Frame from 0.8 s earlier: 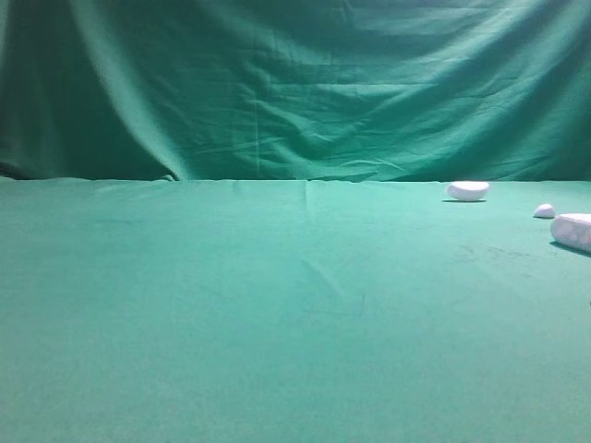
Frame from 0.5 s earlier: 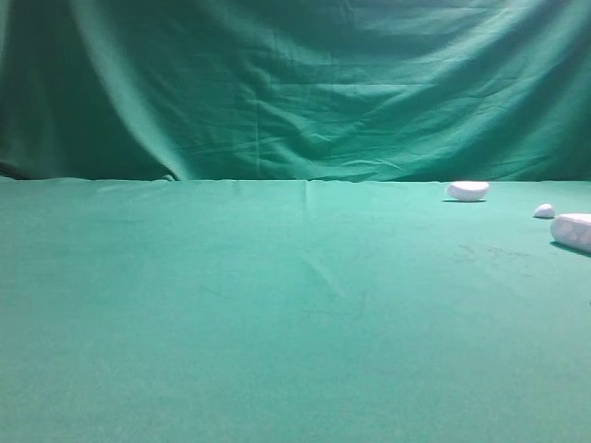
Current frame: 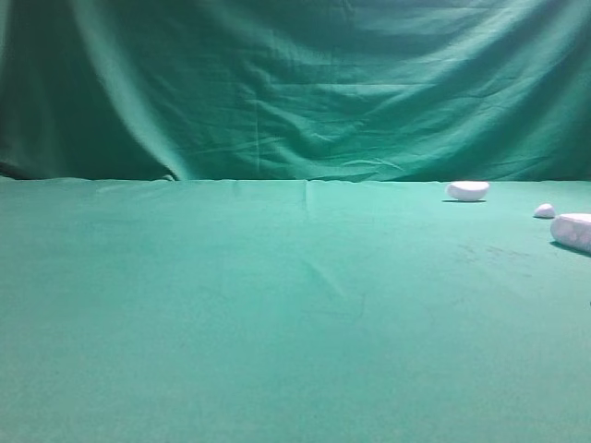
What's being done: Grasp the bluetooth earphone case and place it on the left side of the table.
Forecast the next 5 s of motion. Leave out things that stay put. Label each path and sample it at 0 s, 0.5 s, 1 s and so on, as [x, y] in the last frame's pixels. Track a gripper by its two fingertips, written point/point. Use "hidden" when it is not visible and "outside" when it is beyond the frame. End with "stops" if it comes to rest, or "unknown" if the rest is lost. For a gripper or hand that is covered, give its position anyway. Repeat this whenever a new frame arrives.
white earphone case: [578, 233] [578, 233] [578, 233] [578, 233] [578, 233] [578, 233] [545, 186] [499, 122] hidden hidden hidden
black robot gripper: outside outside outside outside outside [561, 237]/[589, 231] [527, 190]/[564, 184] [479, 124]/[527, 120] outside outside outside

